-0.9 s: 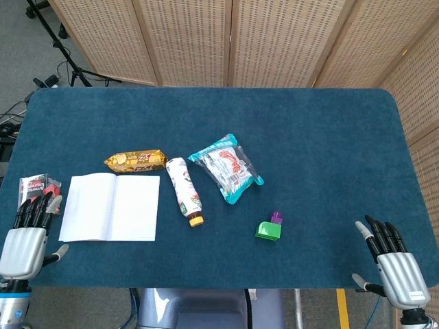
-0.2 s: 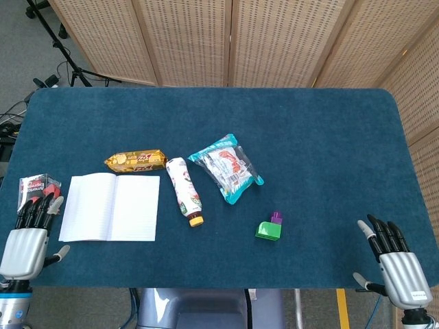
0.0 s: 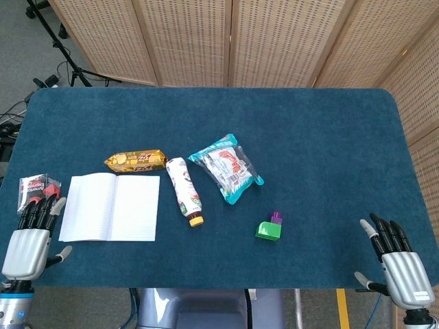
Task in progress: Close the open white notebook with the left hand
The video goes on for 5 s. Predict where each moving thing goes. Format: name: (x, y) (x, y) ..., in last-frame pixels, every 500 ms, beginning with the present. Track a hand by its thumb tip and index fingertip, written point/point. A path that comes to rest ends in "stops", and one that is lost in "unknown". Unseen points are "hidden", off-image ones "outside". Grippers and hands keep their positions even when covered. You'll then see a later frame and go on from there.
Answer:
white notebook: (110, 208) (110, 208) (110, 208) (110, 208) (110, 208) (110, 208) (110, 208) (110, 208) (111, 206) (114, 200) (120, 196)
left robot hand: (70, 247)/(64, 199) (69, 249)/(63, 202) (66, 246)/(59, 199) (68, 244)/(63, 199) (71, 243)/(68, 199) (74, 243)/(72, 199) (76, 243)/(75, 199) (76, 242)/(75, 199) (76, 240)/(76, 198) (78, 231)/(79, 194) (83, 224)/(84, 188)

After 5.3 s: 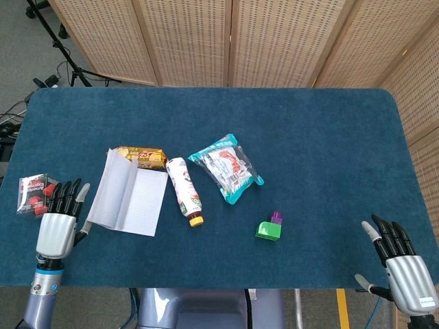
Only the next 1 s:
white notebook: (127, 195) (137, 199) (139, 201)
left robot hand: (89, 221)/(88, 184) (92, 221)/(87, 185) (77, 235)/(70, 190)

